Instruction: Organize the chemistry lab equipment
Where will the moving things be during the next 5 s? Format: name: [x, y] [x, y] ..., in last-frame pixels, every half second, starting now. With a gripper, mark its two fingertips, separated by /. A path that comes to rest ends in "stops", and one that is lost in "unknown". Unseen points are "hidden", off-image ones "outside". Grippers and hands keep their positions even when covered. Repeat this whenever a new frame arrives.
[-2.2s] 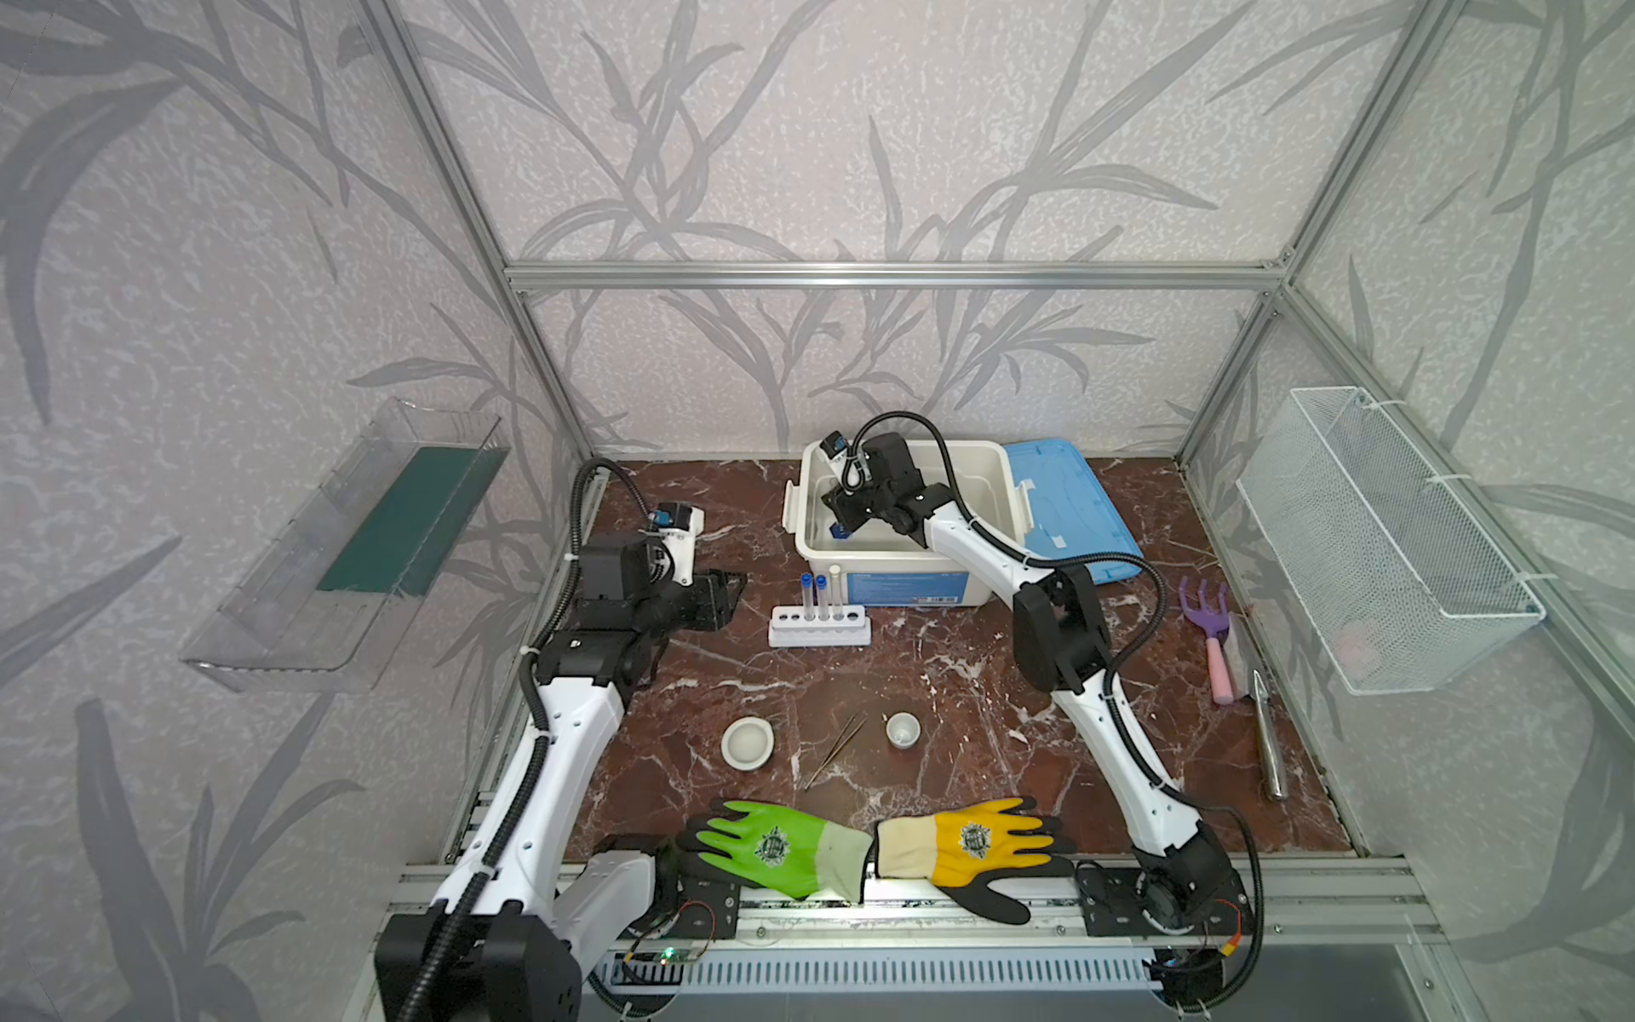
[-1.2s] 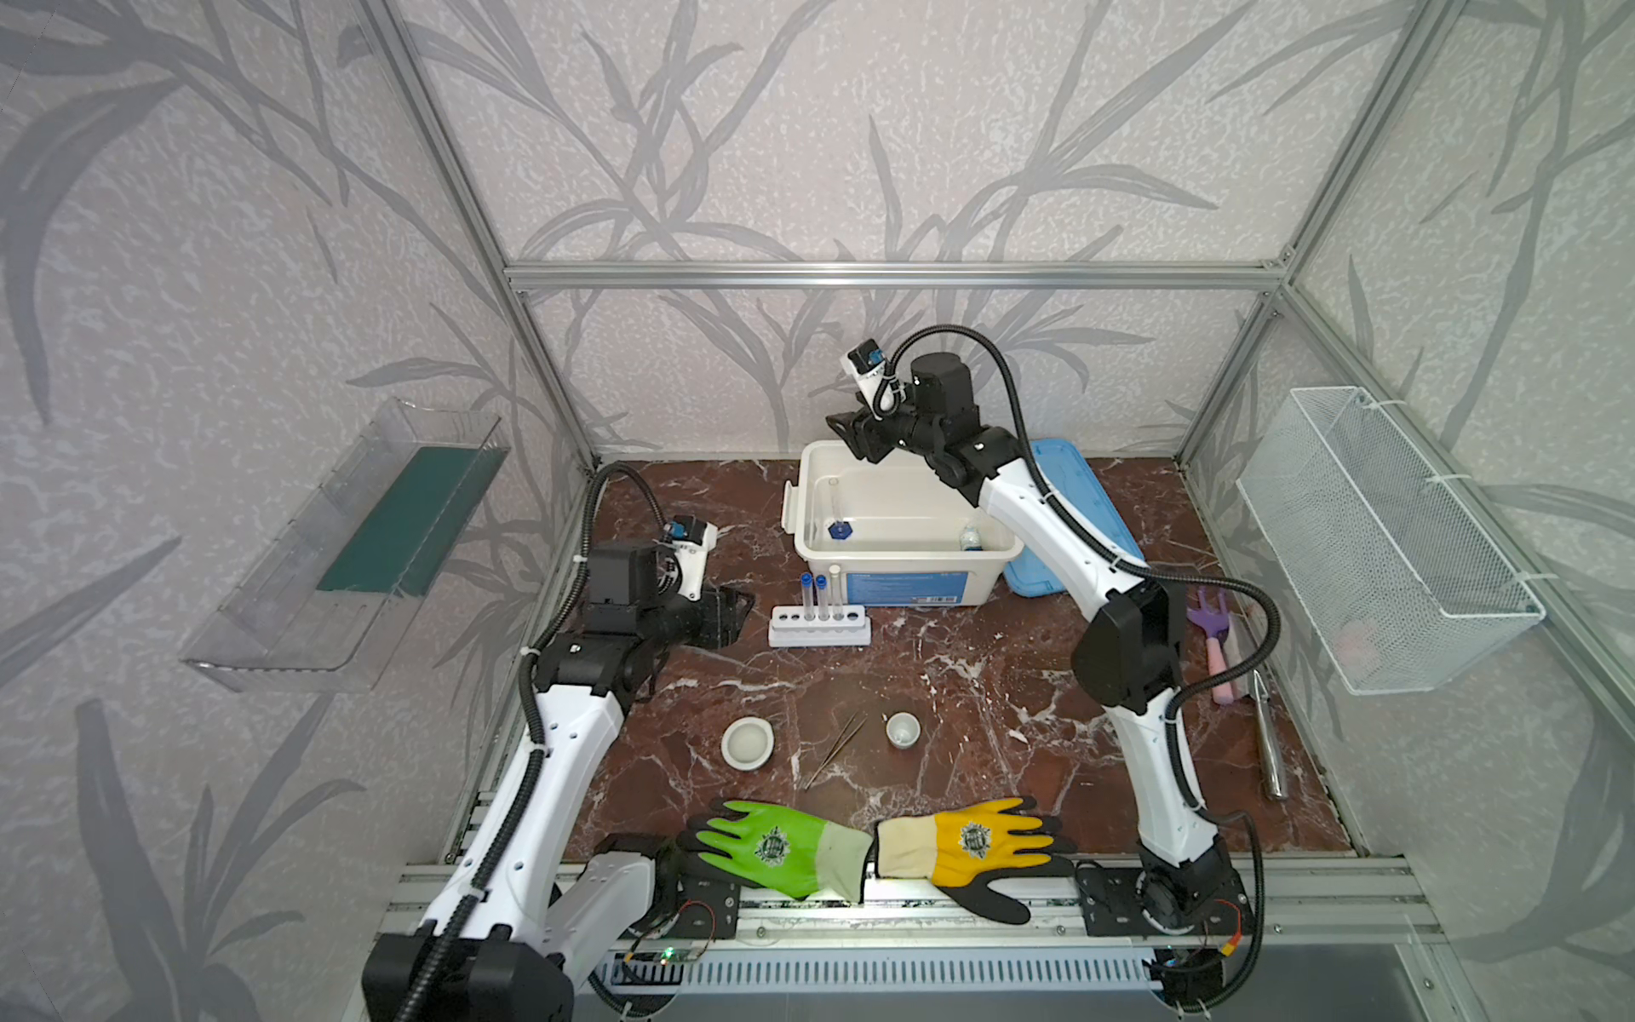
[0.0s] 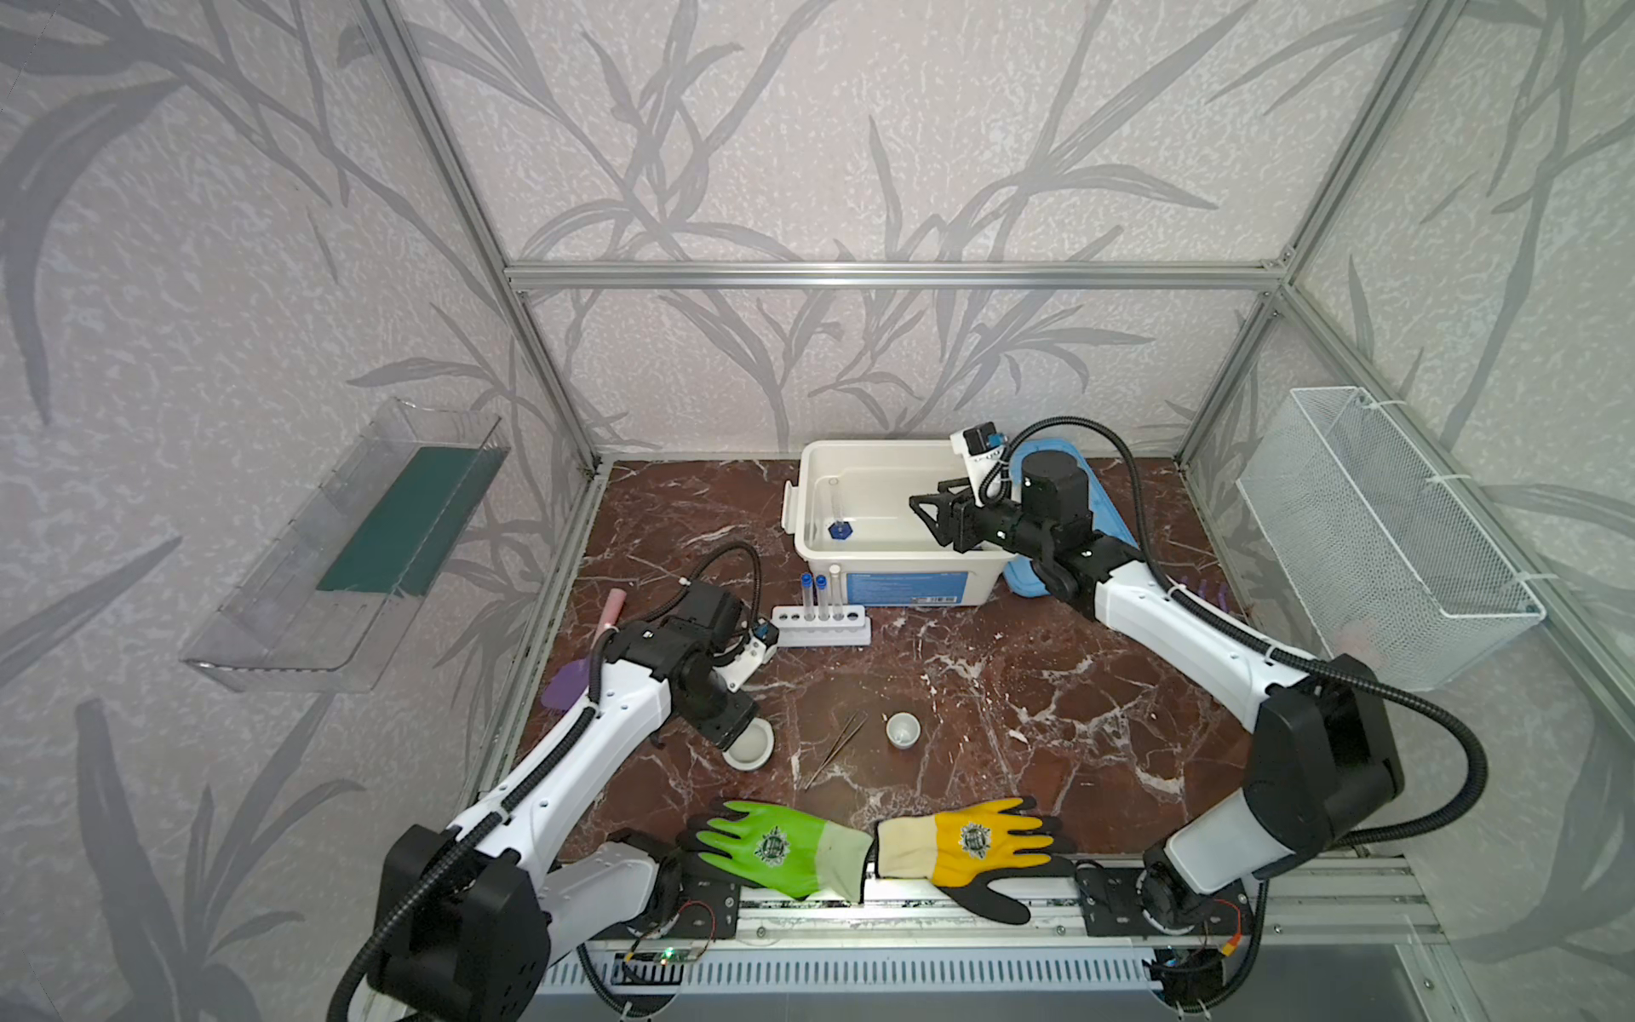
white porcelain dish: [746, 744] [746, 744] [746, 744] [758, 742] [762, 730] [773, 678] [796, 593] [836, 515] [859, 506] [862, 514] [862, 521]
robot's left gripper: [712, 702]/[744, 731] [722, 714]/[744, 737] [735, 733]/[745, 743] [745, 729]/[749, 733] [748, 720]/[752, 723] [766, 673]/[770, 676] [779, 577]/[783, 581] [833, 489]/[836, 492] [855, 499]/[858, 502] [857, 503]/[860, 506] [859, 514]/[862, 517]

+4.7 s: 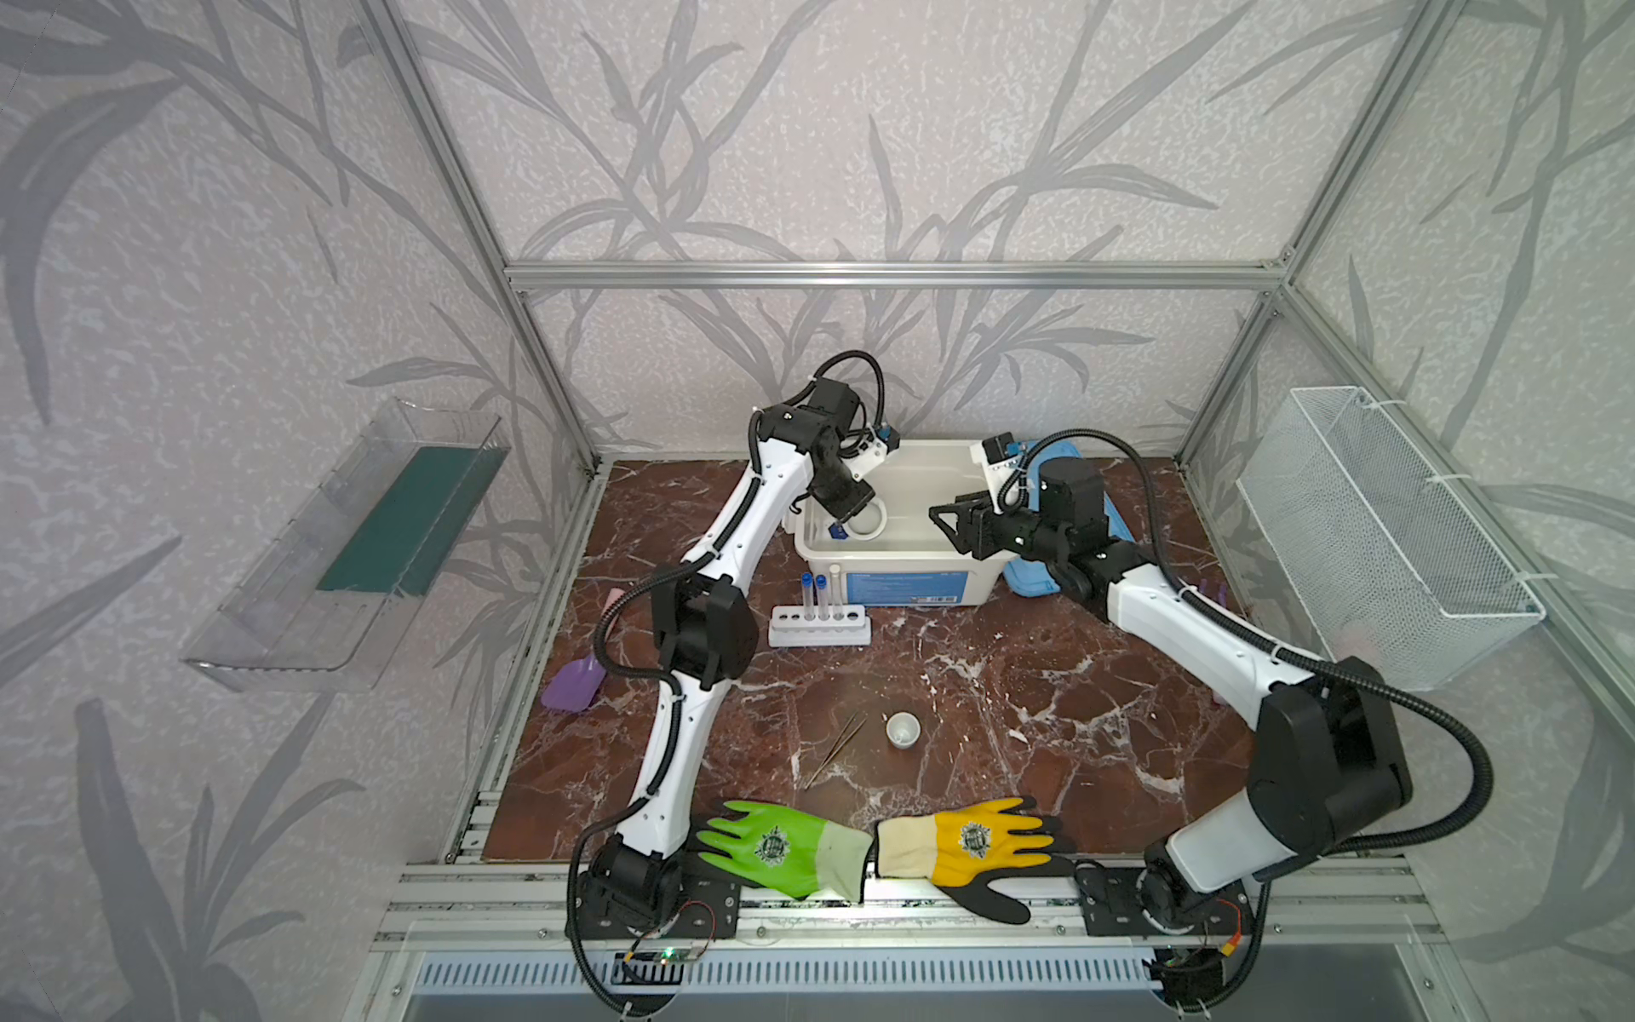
robot's left gripper: [858, 507]/[861, 510] [862, 519]/[864, 521] [865, 532]/[867, 534] [862, 538]/[865, 541] [861, 550]/[864, 553] [862, 553]/[864, 555] [858, 542]/[874, 559] [868, 516]/[886, 537] [884, 476]/[901, 500] [860, 493]/[879, 521] [798, 631]/[820, 657]
robot's right gripper: [931, 512]/[955, 501] [929, 517]/[953, 508] [930, 522]/[953, 514] [929, 526]/[952, 518] [930, 523]/[954, 516] [932, 521]/[955, 514] [932, 522]/[956, 515] [932, 523]/[955, 515] [936, 526]/[960, 518] [954, 519]/[981, 509] [957, 531]/[985, 520]

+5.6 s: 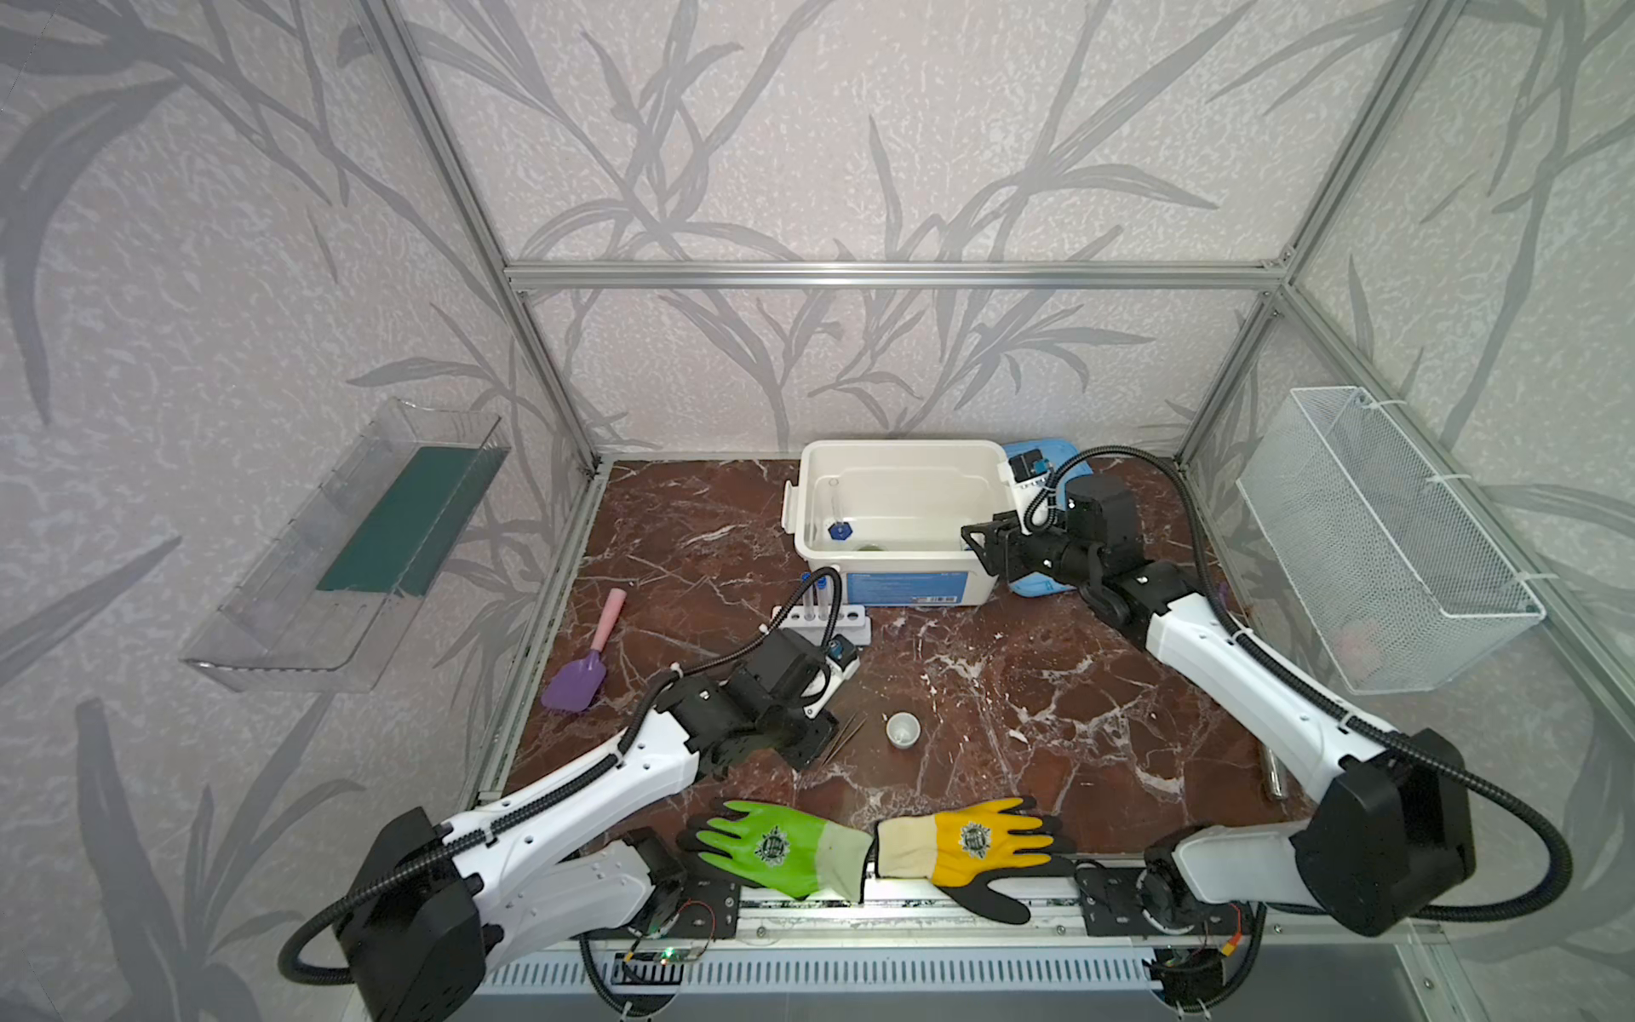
robot's left gripper: [813, 714]/[834, 734] [798, 758]/[822, 770] [814, 766]/[836, 779] [826, 767]/[834, 772] [829, 768]/[831, 769] [835, 755]/[849, 762] [824, 768]/[835, 773] [836, 772]/[837, 772] [843, 729]/[844, 730] [834, 615]/[836, 616] [862, 491]/[863, 491]

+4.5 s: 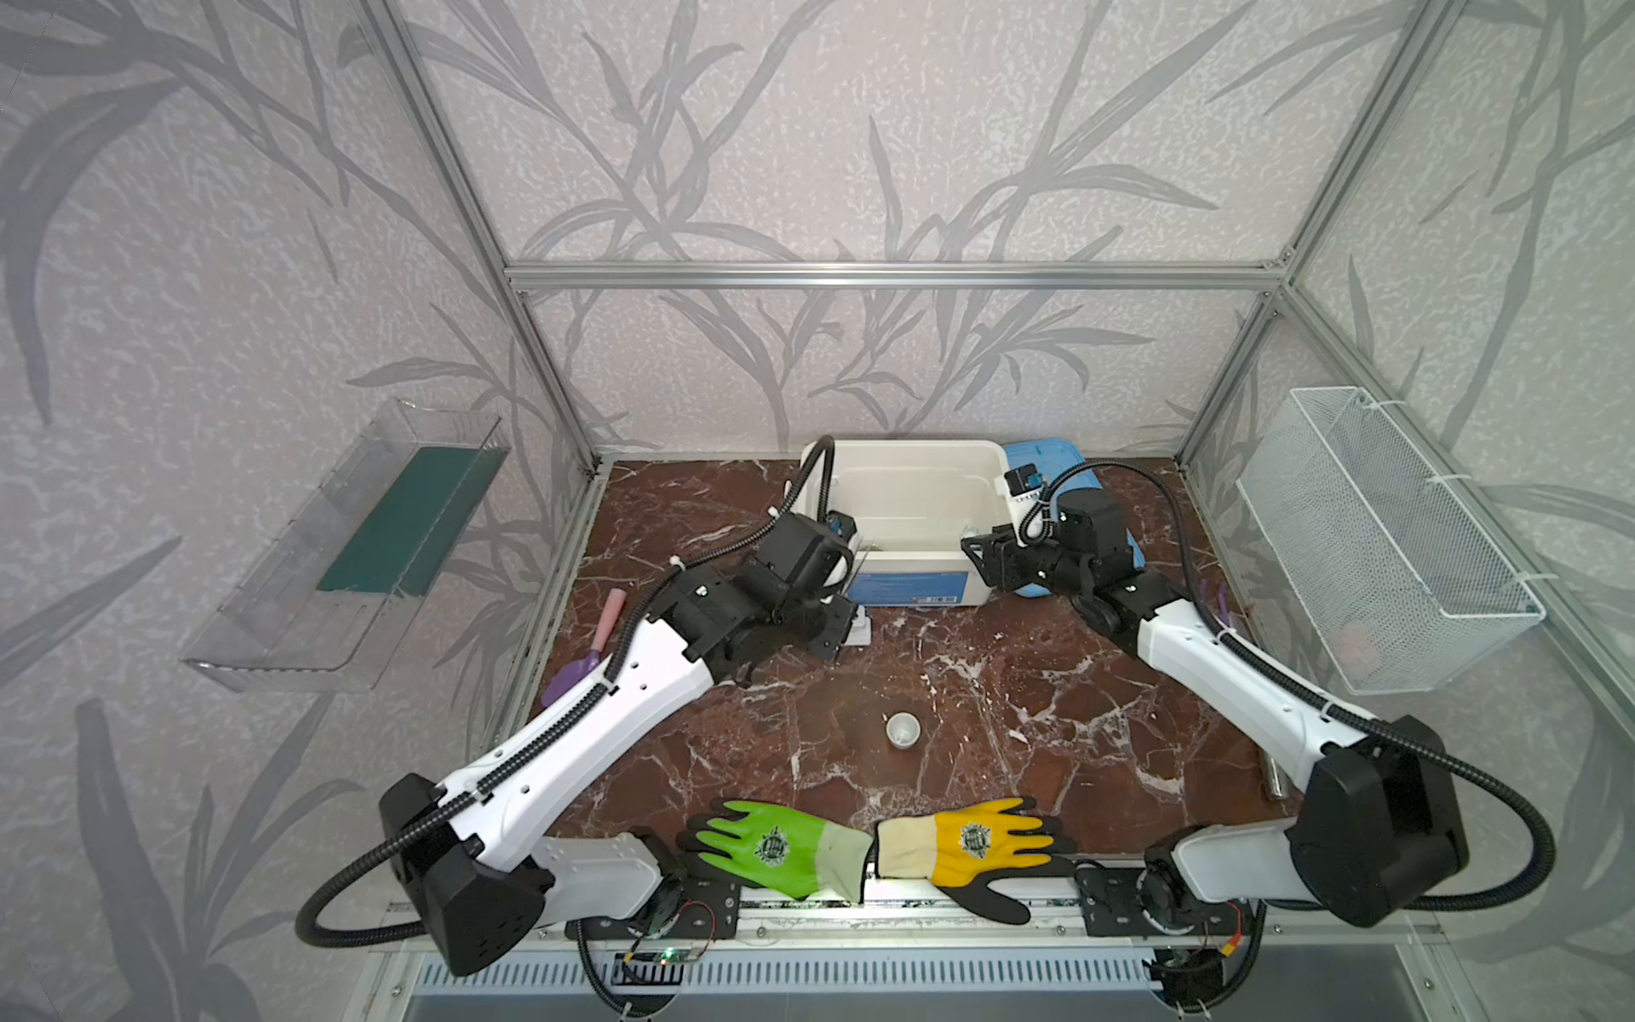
robot's left gripper: [834, 615]/[836, 616] [862, 490]/[863, 491] [890, 488]/[891, 488] [889, 498]/[889, 498] [885, 517]/[886, 517] [885, 526]/[886, 526] [885, 534]/[886, 534] [884, 545]/[885, 545] [884, 546]/[890, 546] [883, 535]/[904, 535] [887, 489]/[915, 489]

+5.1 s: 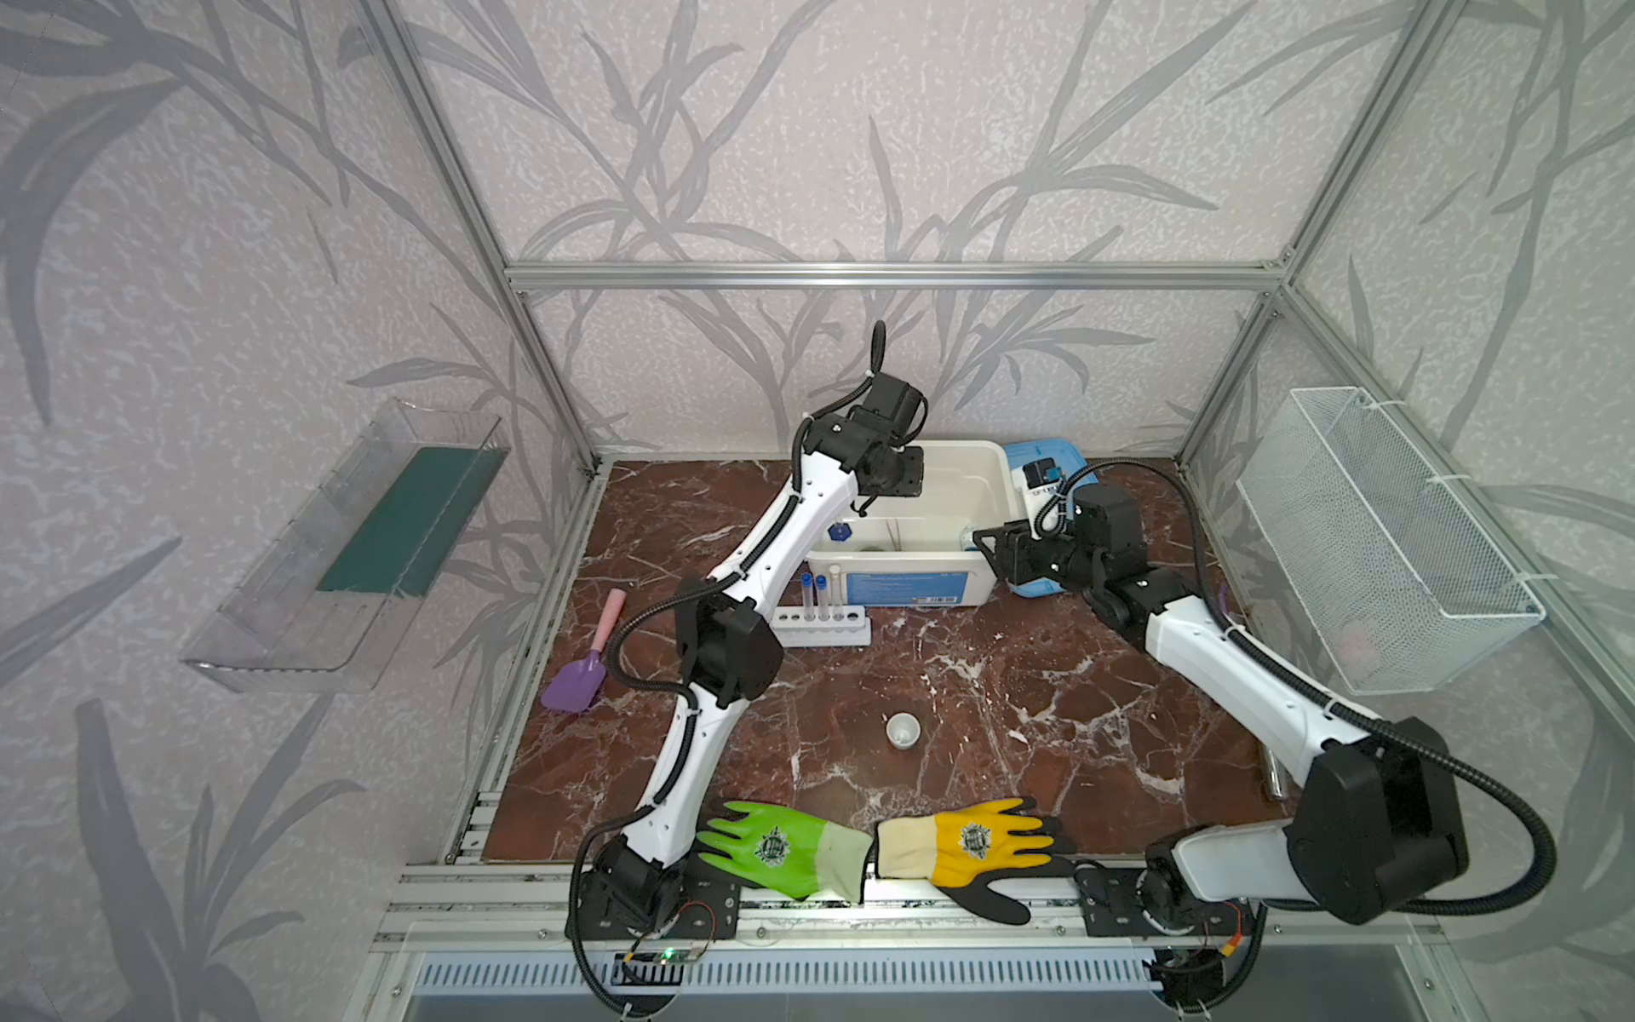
small white crucible: [902, 728] [902, 728] [902, 728] [902, 728] [902, 728] [902, 728] [902, 728] [898, 726] [895, 715] [888, 660] [896, 598]
robot's left gripper: [887, 479]/[916, 479] [858, 430]/[890, 436] [758, 502]/[804, 512] [723, 574]/[769, 582] [739, 580]/[781, 589] [751, 584]/[791, 595] [754, 586]/[794, 596] [756, 588]/[795, 598] [757, 586]/[796, 596] [756, 579]/[795, 589] [757, 562]/[794, 570]
robot's right gripper: [975, 536]/[1004, 528] [976, 551]/[1008, 537] [949, 619]/[979, 595] [919, 695]/[947, 670] [910, 727]/[938, 708] [905, 727]/[929, 712] [903, 729]/[920, 719] [904, 723]/[910, 719] [906, 720]/[909, 718] [897, 661]/[899, 659] [917, 576]/[920, 575]

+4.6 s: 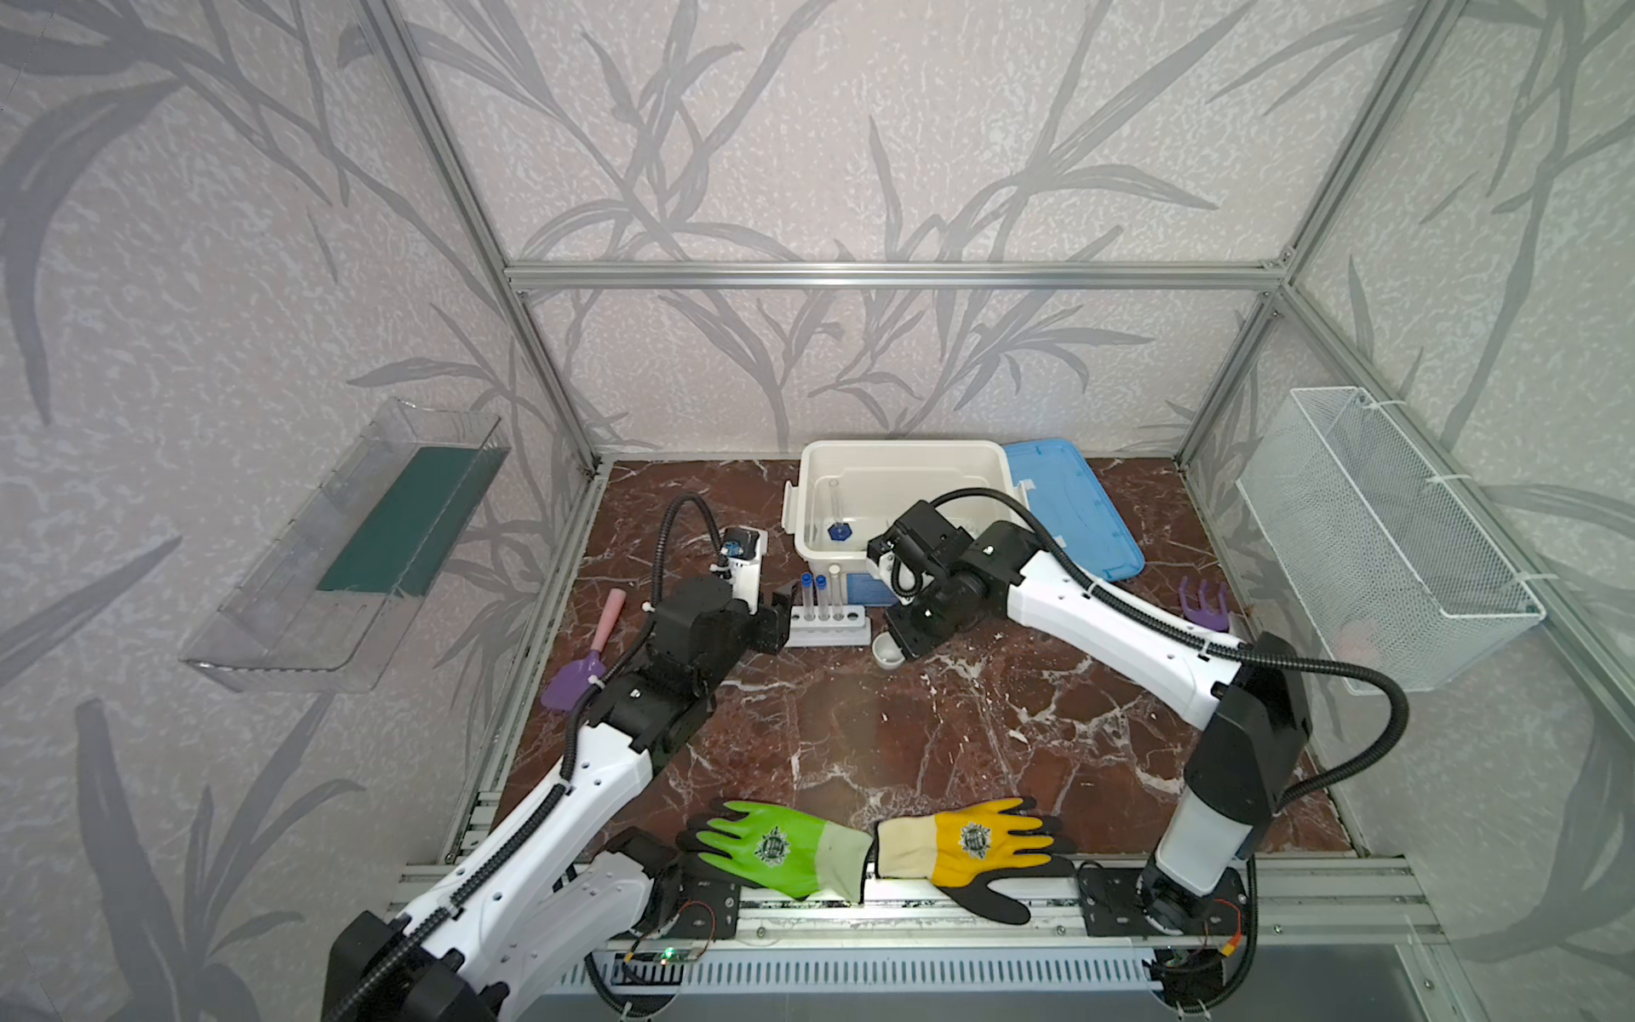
small white crucible: [886, 649] [898, 585] [910, 521] [924, 507] [927, 525] [925, 539] stops
robot's right gripper: [899, 642]/[902, 640] [922, 553]/[925, 552] [927, 498]/[930, 497] [937, 499]/[939, 498] [936, 520]/[938, 519] [933, 533]/[935, 532] [932, 540]/[934, 540] [930, 545]/[935, 544] [924, 547]/[942, 543] [922, 492]/[948, 485] [978, 480]/[1010, 472]

